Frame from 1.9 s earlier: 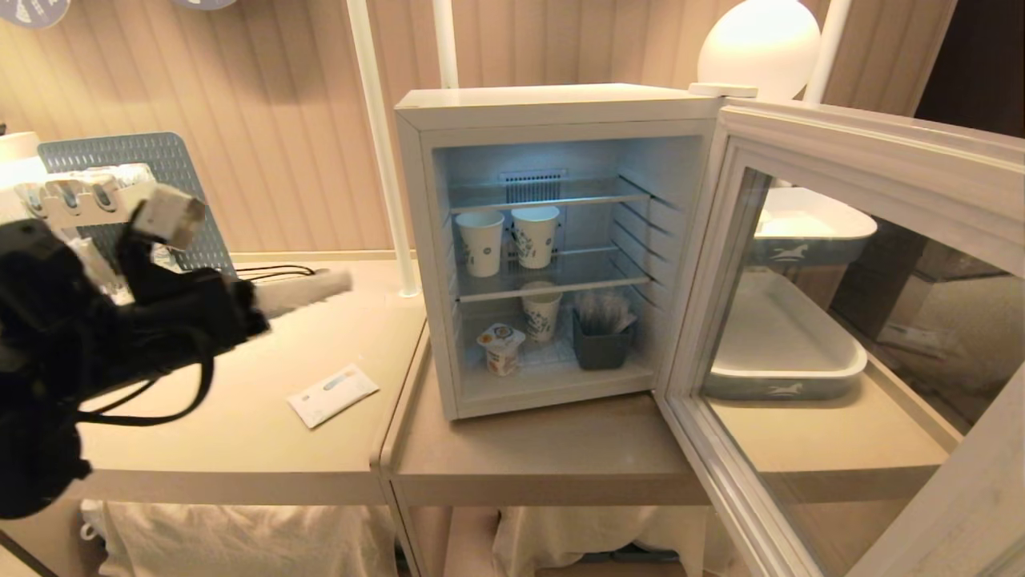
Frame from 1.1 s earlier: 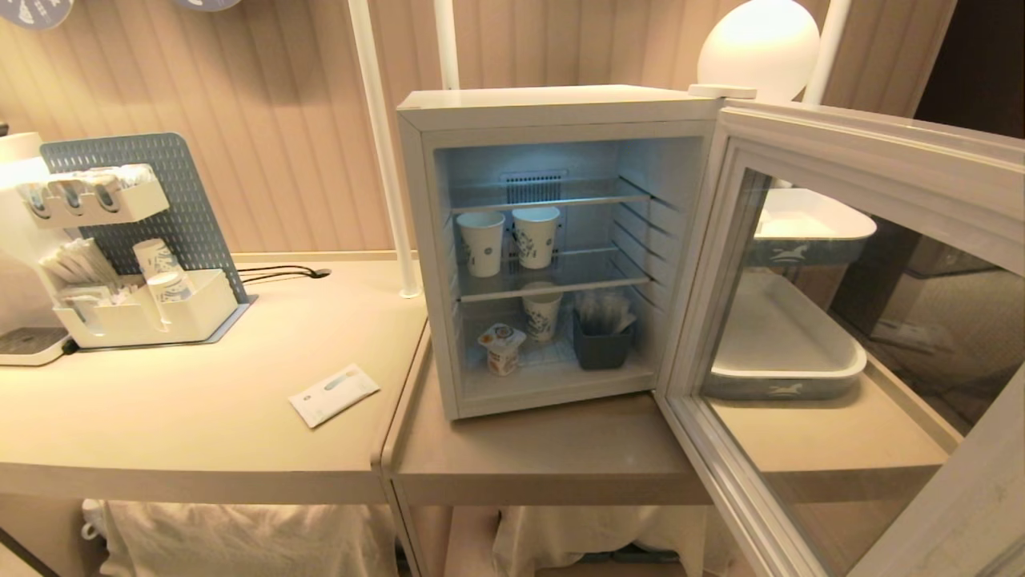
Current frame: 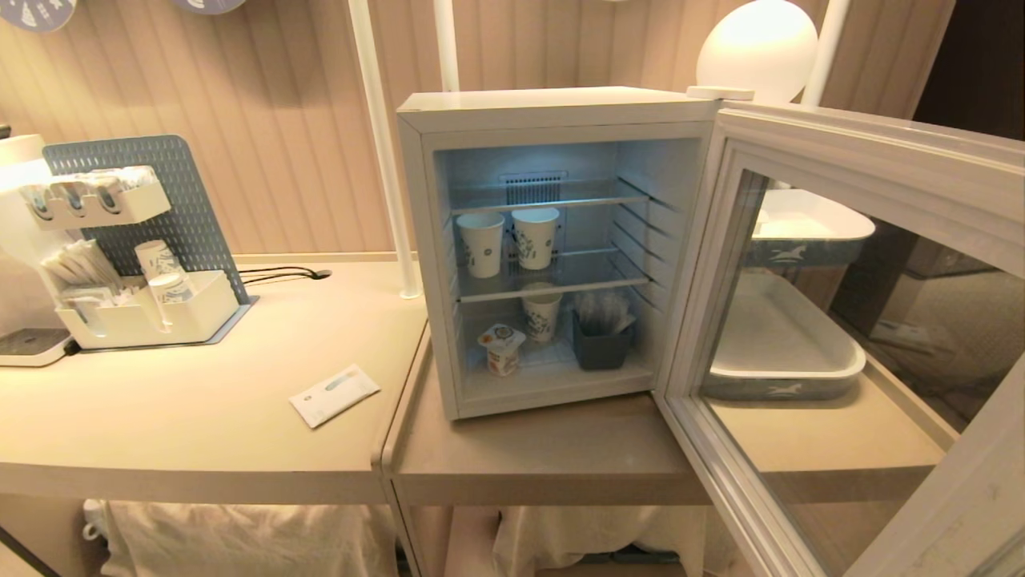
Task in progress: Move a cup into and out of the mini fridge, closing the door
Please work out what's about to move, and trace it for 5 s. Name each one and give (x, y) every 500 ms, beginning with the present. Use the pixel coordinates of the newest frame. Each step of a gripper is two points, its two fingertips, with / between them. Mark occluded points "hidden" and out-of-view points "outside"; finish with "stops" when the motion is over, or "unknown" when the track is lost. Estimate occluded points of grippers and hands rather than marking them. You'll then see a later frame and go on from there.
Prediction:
white yogurt cup with orange print: (503, 349) (503, 349) (503, 349) (503, 349) (503, 349) (503, 349) (503, 349) (502, 347) (506, 340) (522, 327) (538, 314)
mini fridge glass door: (857, 353) (857, 353) (857, 353) (857, 353) (857, 353) (857, 353) (857, 353) (856, 351) (854, 341) (850, 322) (846, 303)

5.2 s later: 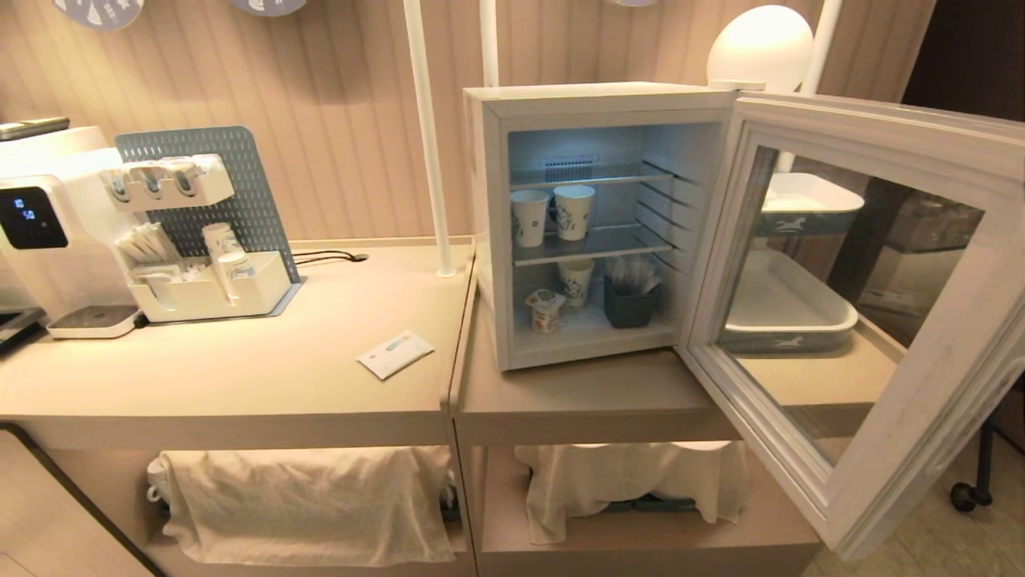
white yogurt cup with orange print: (544, 309) (591, 308) (628, 312) (643, 336) (664, 375) (676, 399) stops
mini fridge glass door: (844, 295) (884, 293) (918, 295) (938, 312) (956, 341) (969, 371) (972, 381) stops
robot's right gripper: outside outside outside outside outside outside outside (776, 383)/(778, 383) (683, 388)/(684, 387) (686, 403)/(688, 402) (700, 402)/(702, 402)

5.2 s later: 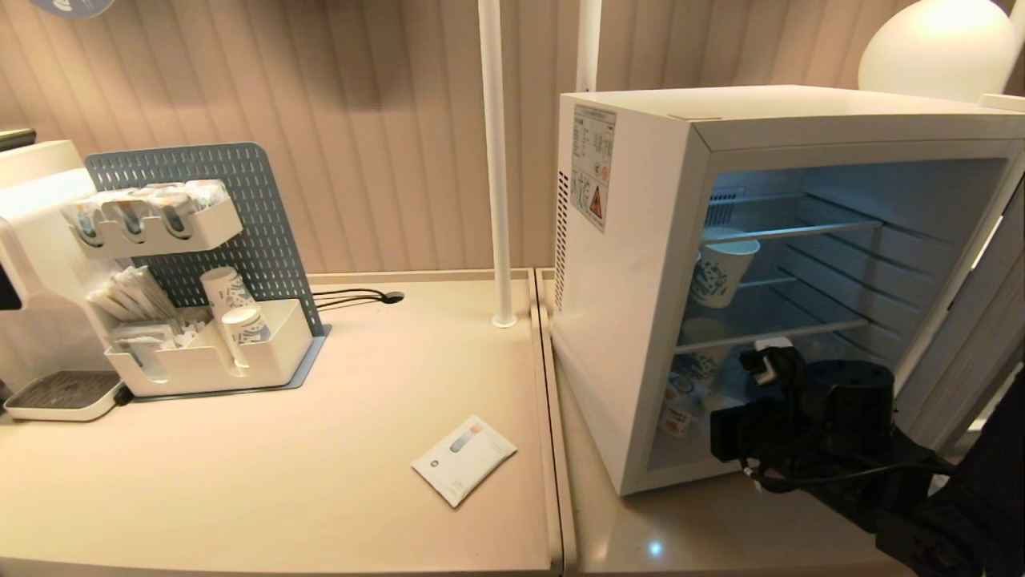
white yogurt cup with orange print: (681, 404) (681, 404) (681, 404) (681, 404) (681, 404) (681, 404) (683, 404) (688, 402) (696, 404) (756, 400) (848, 390)
robot's right gripper: (705, 398)/(706, 398) (708, 395)/(710, 395) (699, 417)/(701, 417) (681, 424)/(717, 413) (665, 422)/(718, 407) (642, 407)/(700, 393) (646, 399)/(706, 386) (663, 398)/(697, 391) (669, 400)/(696, 395) (689, 394)/(719, 389) (793, 370)/(836, 370)

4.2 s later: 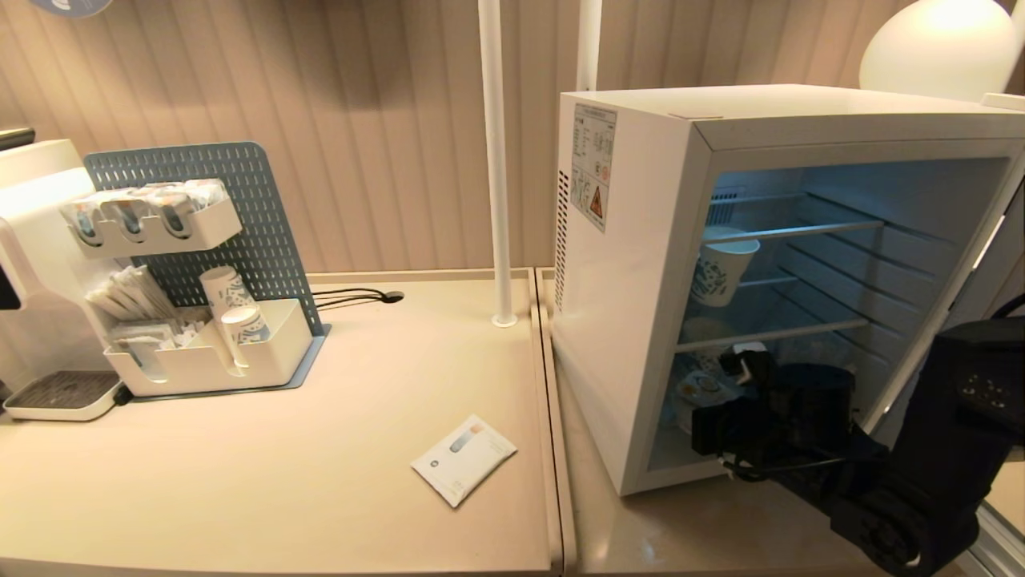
white yogurt cup with orange print: (700, 406) (793, 396) (885, 386) (972, 377) hidden hidden (1000, 108) (907, 62) (826, 63) (815, 66) (804, 68)
robot's right gripper: (673, 400)/(701, 394) (716, 376)/(749, 372) (841, 367)/(889, 369) (932, 358)/(986, 359) outside outside (963, 63)/(1012, 77) (867, 36)/(918, 48) (780, 67)/(823, 72) (746, 98)/(786, 102) (736, 104)/(800, 109)

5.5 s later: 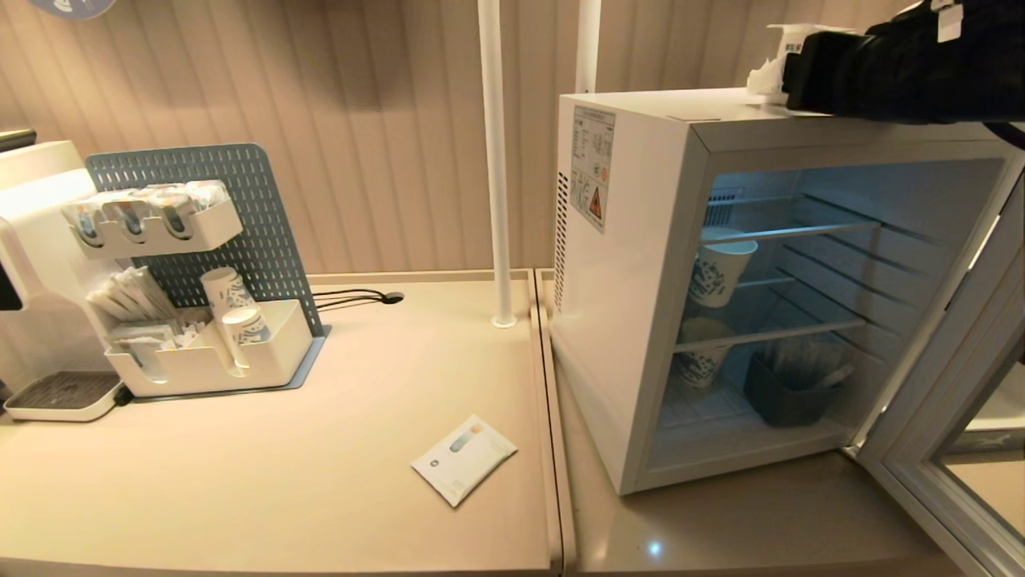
robot's right gripper: (743, 96)/(831, 104) (747, 86)/(845, 95) (775, 67)/(884, 77) (849, 108)/(958, 118) outside stops

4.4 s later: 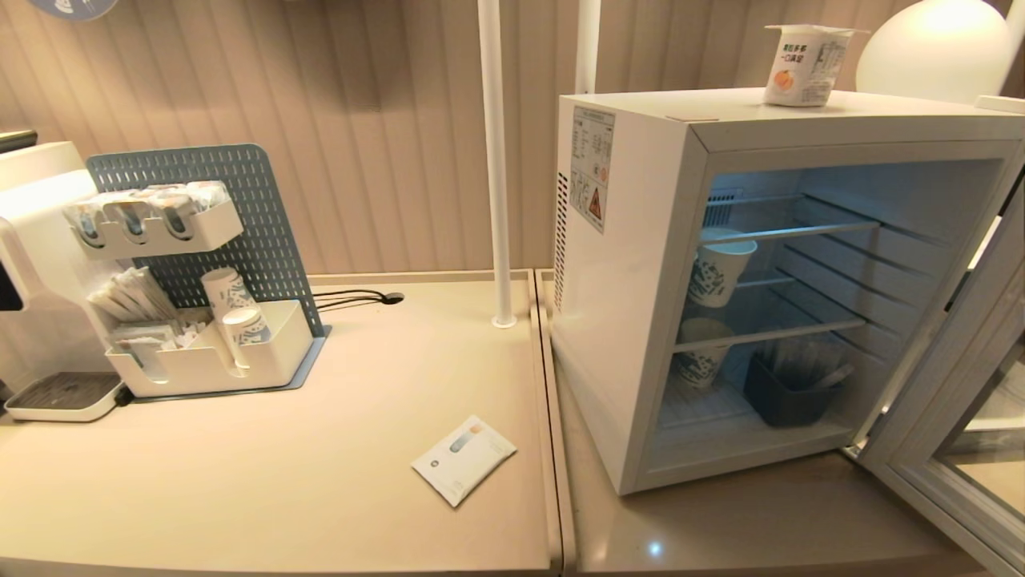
white yogurt cup with orange print: (806, 64) (806, 64) (806, 64) (806, 64) (806, 64) (806, 64) (806, 64) (806, 64) (792, 65) (764, 65) (733, 64)
mini fridge glass door: (972, 377) (972, 377) (972, 377) (972, 377) (972, 377) (972, 377) (972, 377) (972, 377) (967, 363) (955, 339) (941, 314)

